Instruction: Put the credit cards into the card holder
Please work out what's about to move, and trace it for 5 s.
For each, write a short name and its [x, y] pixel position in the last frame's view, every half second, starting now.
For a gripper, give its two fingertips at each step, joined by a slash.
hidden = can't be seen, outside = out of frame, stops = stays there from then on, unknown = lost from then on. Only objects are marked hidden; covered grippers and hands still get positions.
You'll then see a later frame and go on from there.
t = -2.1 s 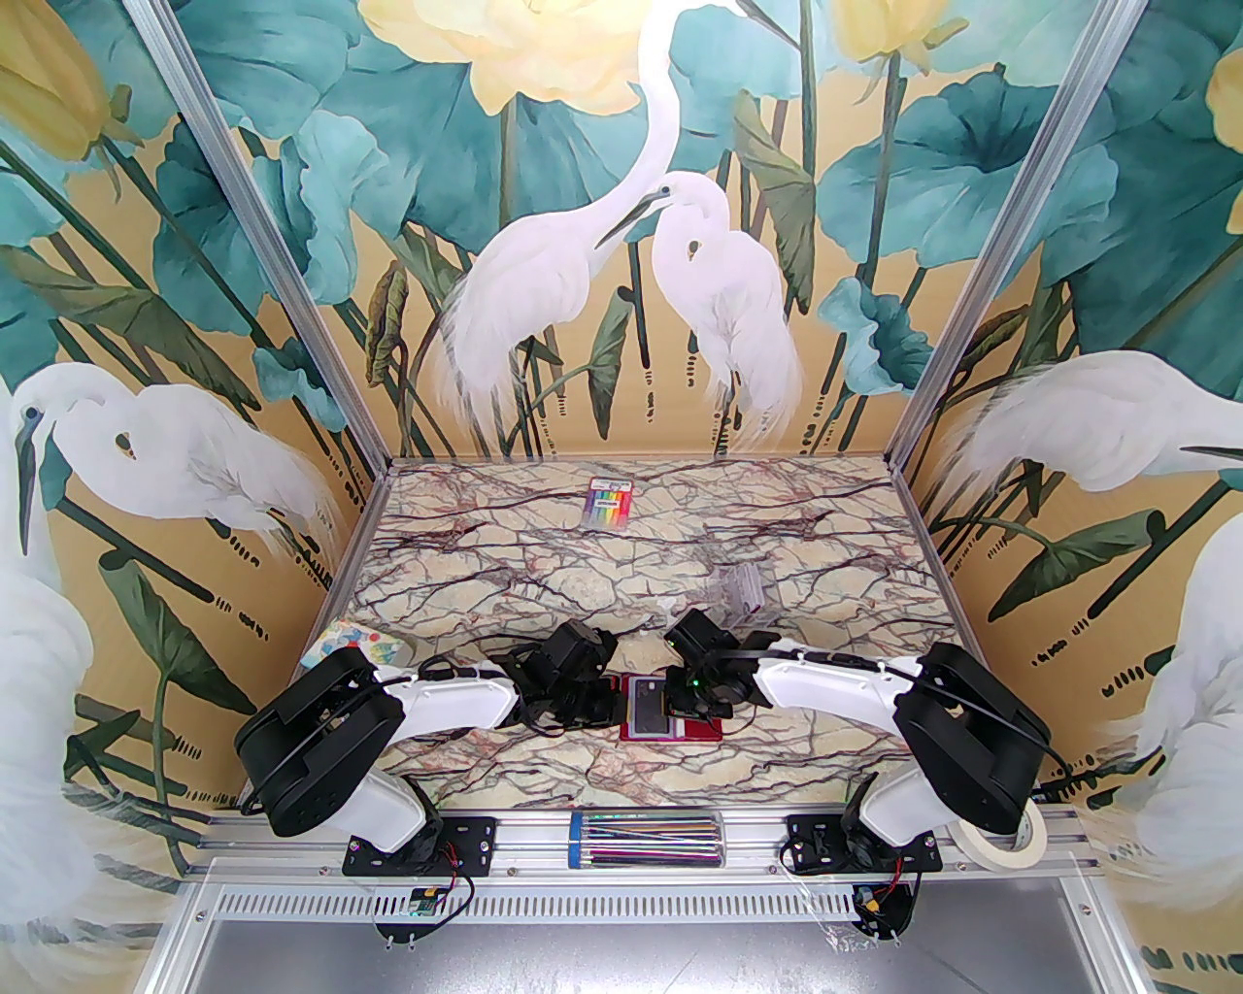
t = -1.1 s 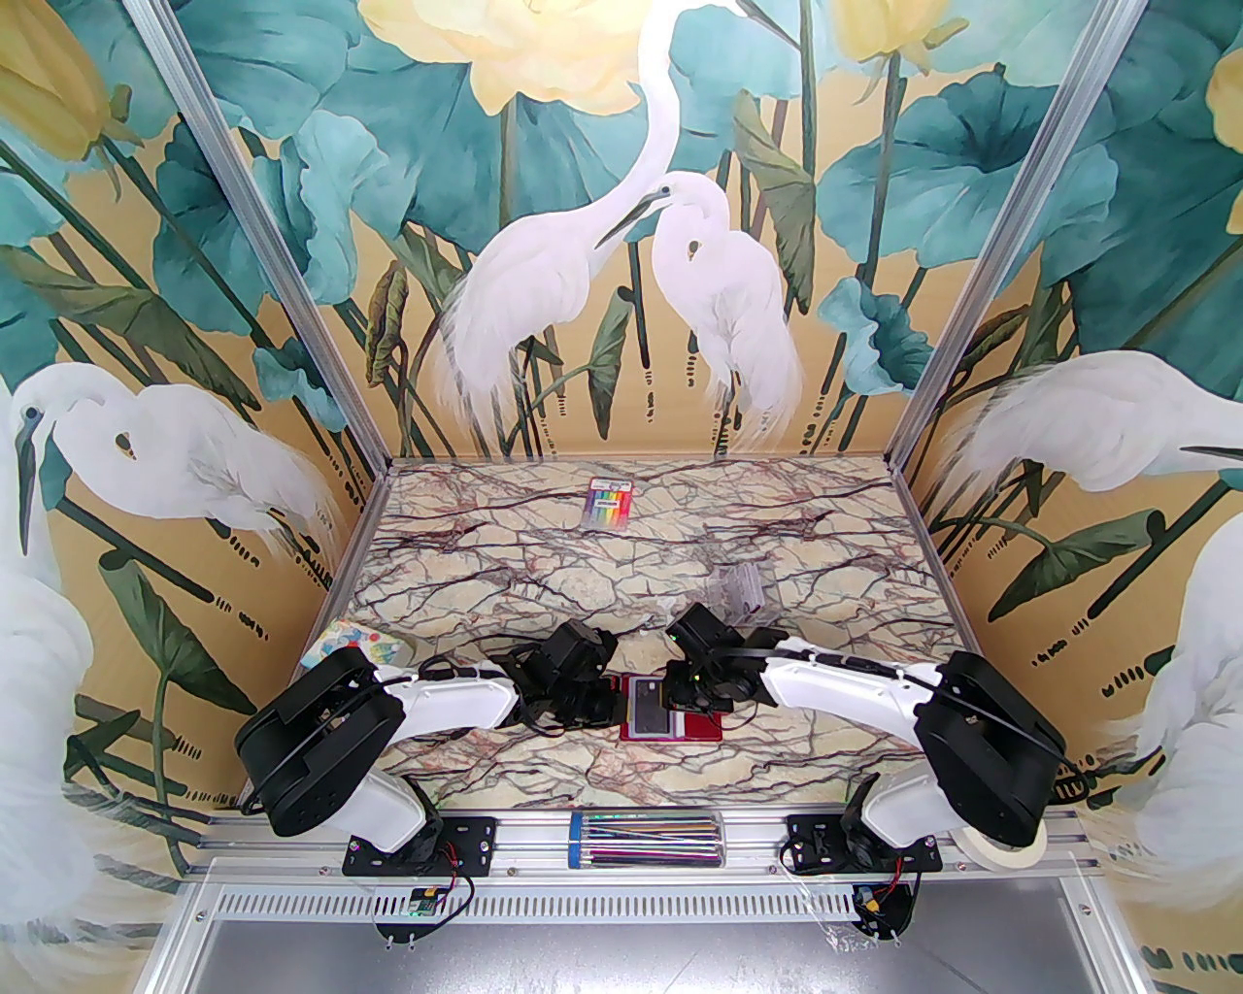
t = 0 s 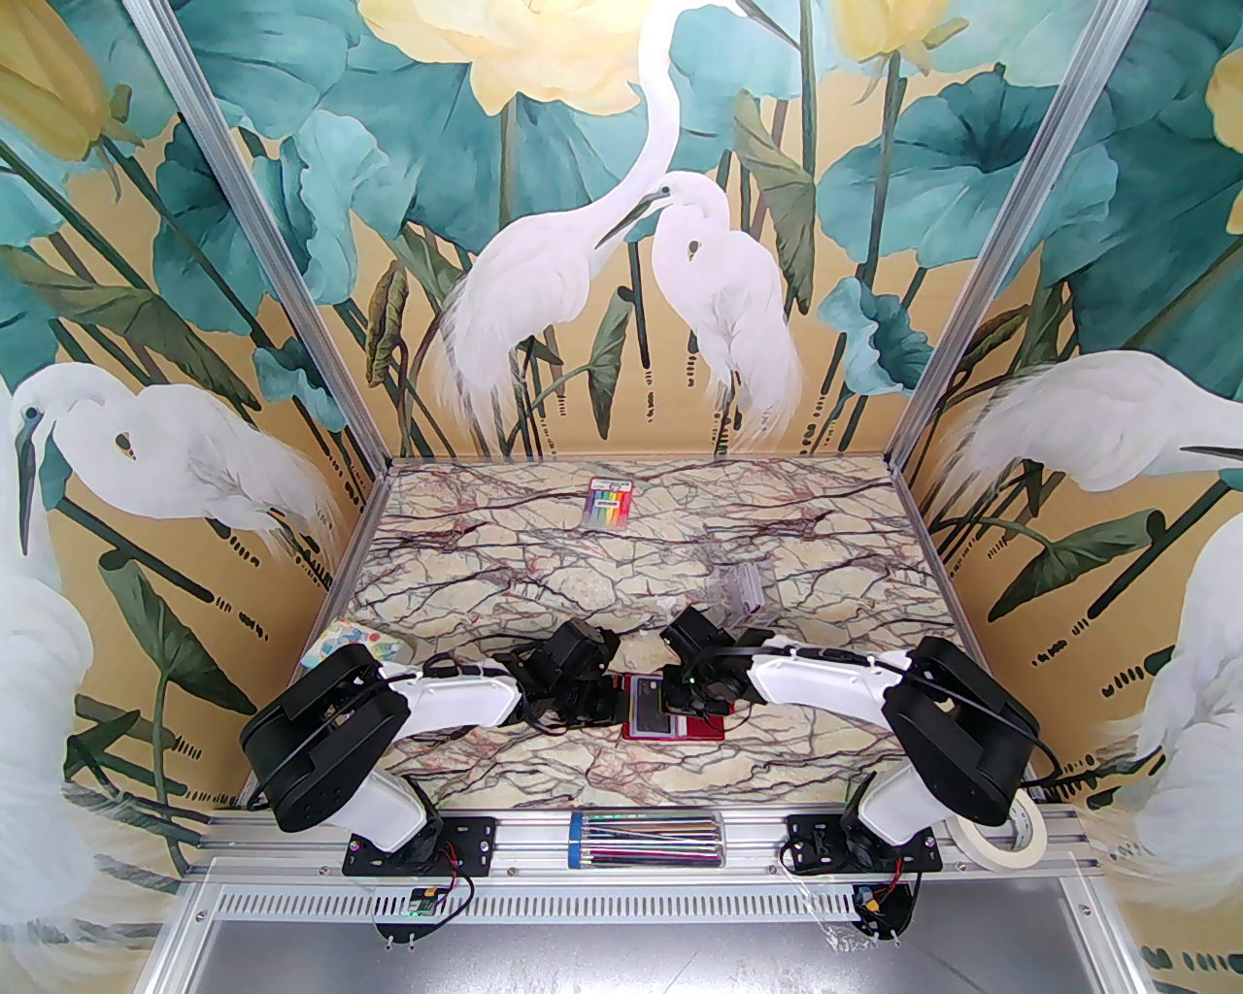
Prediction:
left gripper: [629, 701]/[629, 709] [635, 698]/[629, 705] [641, 696]/[629, 701] [647, 693]/[629, 697] [647, 693]/[631, 697] [647, 693]/[631, 697] [647, 693]/[631, 697] [647, 693]/[631, 697] [647, 693]/[631, 697] [653, 692]/[637, 696] [663, 690]/[646, 695]

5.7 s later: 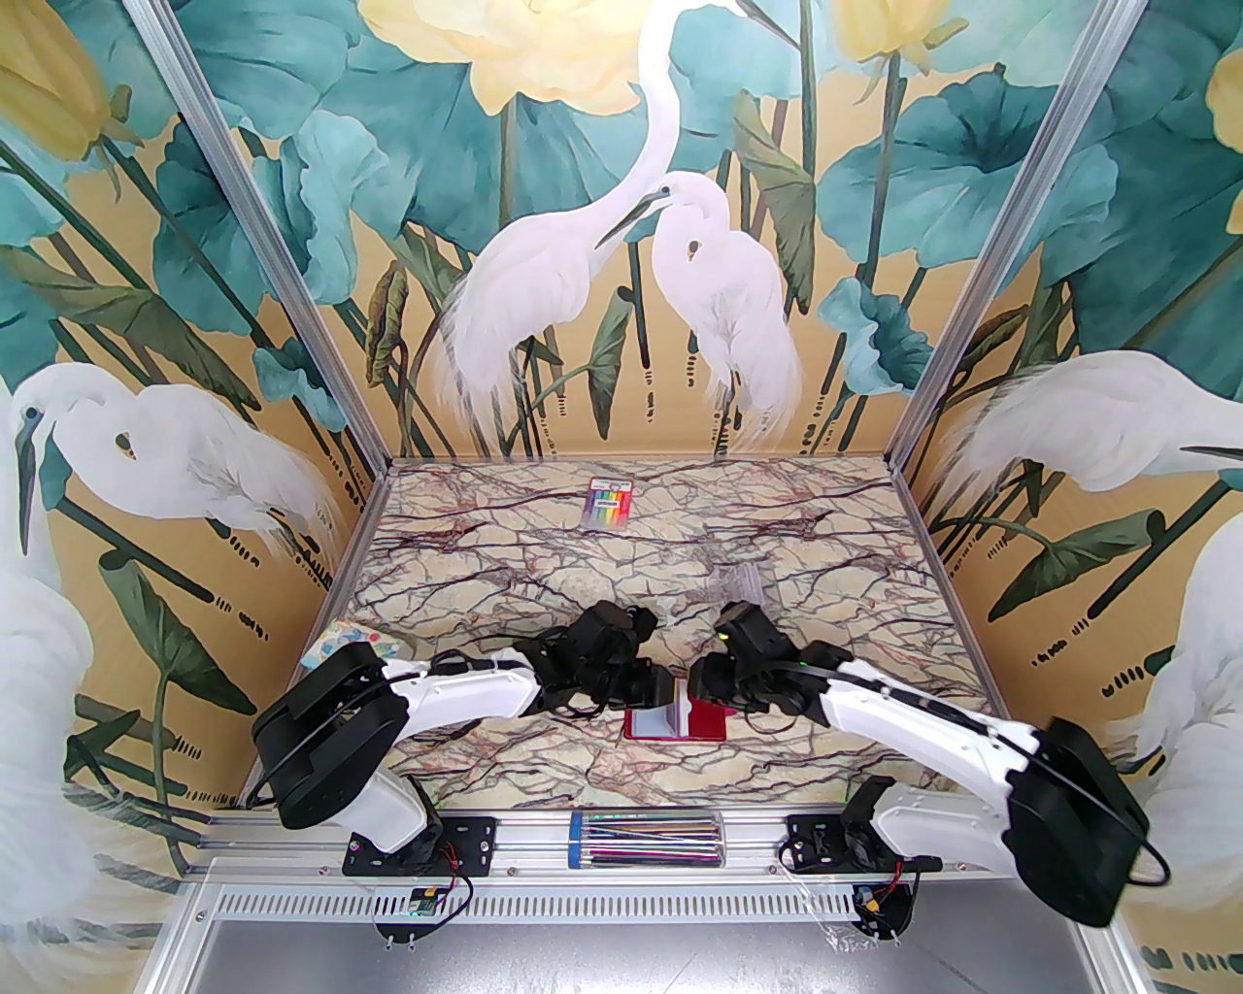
black credit card: [670, 705] [687, 706] [697, 707] stops
right gripper: [689, 683]/[695, 691] [711, 680]/[717, 688] [734, 665]/[739, 673] [745, 619]/[750, 626] [740, 577]/[748, 583] [734, 577]/[748, 579] [734, 578]/[749, 580] [737, 580]/[751, 580] [742, 579]/[753, 579] stops

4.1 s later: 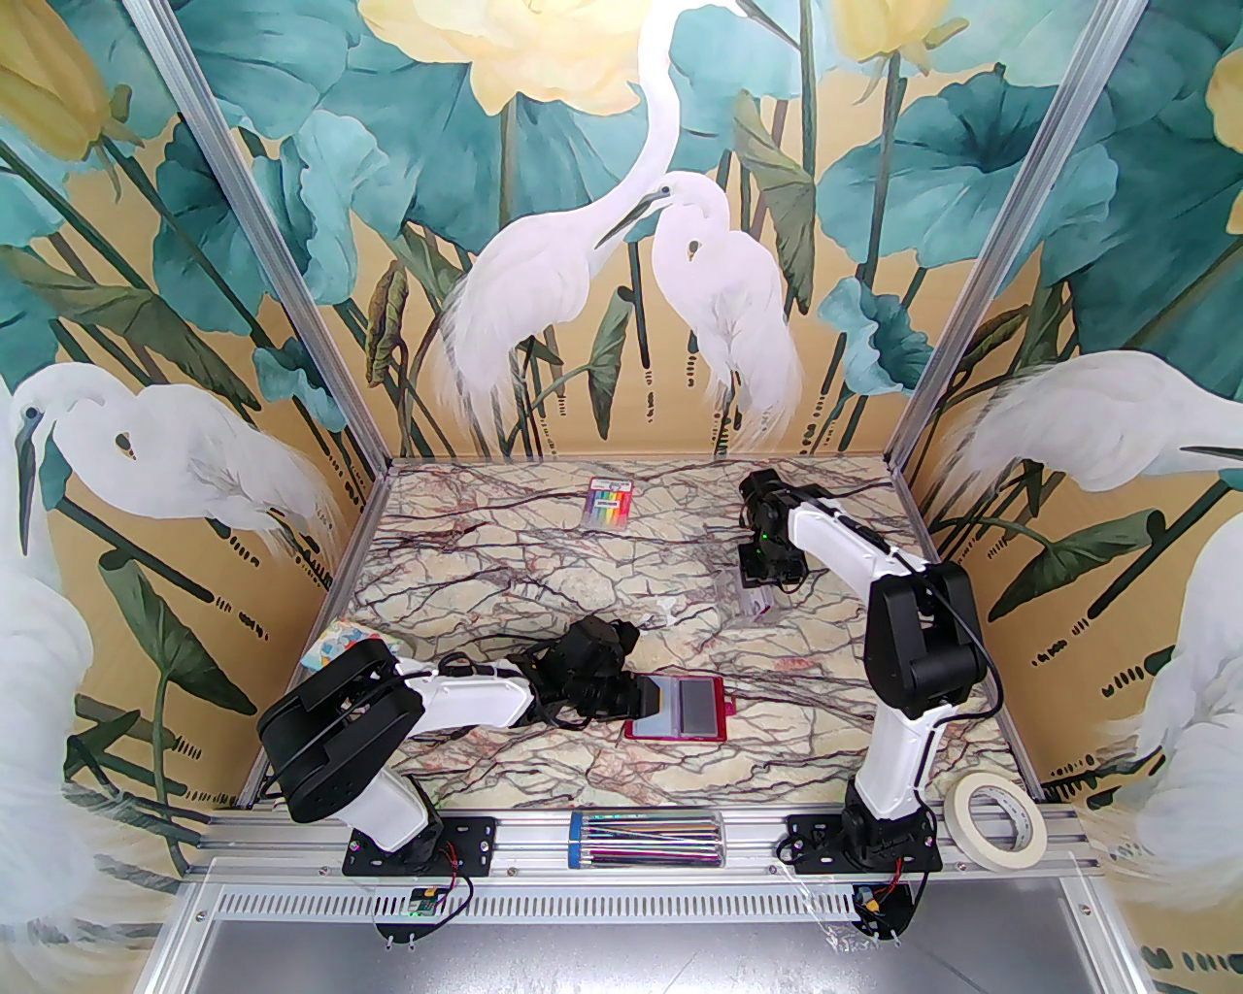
white credit card: [754, 590] [756, 589] [759, 588] [762, 587] [765, 586] [765, 586] [748, 594] [698, 627] [672, 658] stops
left gripper: [656, 697]/[651, 701] [656, 697]/[651, 701] [656, 697]/[651, 701] [656, 697]/[651, 701] [656, 697]/[651, 701] [658, 689]/[653, 694] [654, 674]/[653, 680] stops
right gripper: [744, 579]/[754, 579] [747, 578]/[755, 578] [751, 577]/[757, 577] [753, 576]/[759, 576] [755, 575]/[761, 575] [754, 574]/[760, 575] [744, 582]/[749, 586] [714, 624]/[715, 630] [689, 652]/[692, 656] [688, 658]/[693, 654] [686, 664]/[695, 652]

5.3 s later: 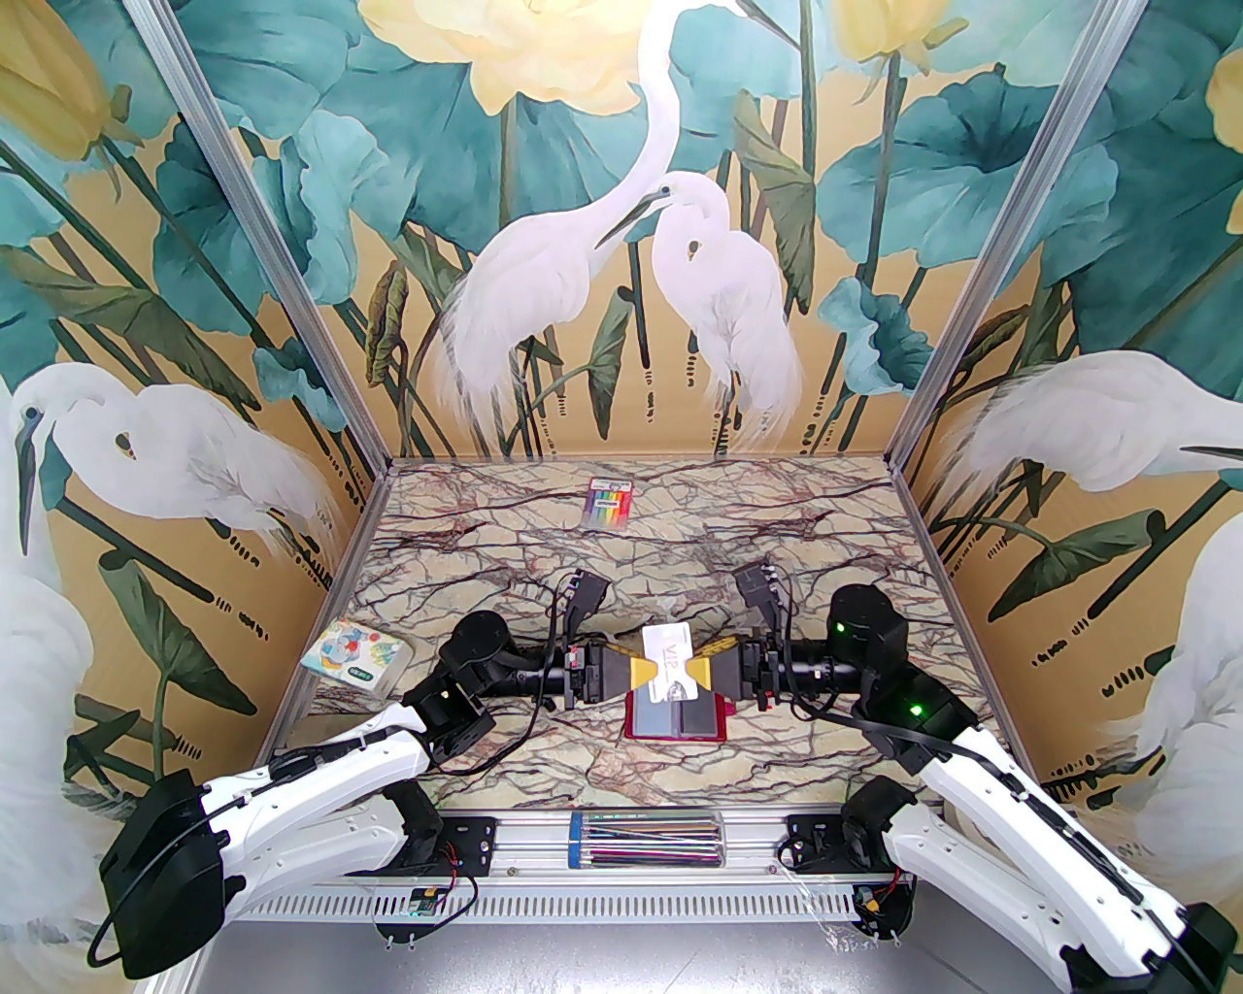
white credit card: [670, 662] [668, 670] [670, 658] [693, 687] [690, 689] [688, 693] [687, 696] [687, 699] stops
left gripper: [656, 668]/[656, 674] [656, 674]/[656, 679] [637, 646]/[651, 662] [631, 681]/[631, 689] [641, 685]/[641, 691] stops
right gripper: [686, 668]/[695, 650] [686, 672]/[695, 656] [684, 658]/[686, 664] [705, 679]/[707, 685] [700, 681]/[702, 687] [698, 685]/[700, 691] [697, 689]/[699, 695] [696, 691]/[698, 697] [696, 694]/[697, 700] [695, 693]/[700, 709] [694, 693]/[700, 711]

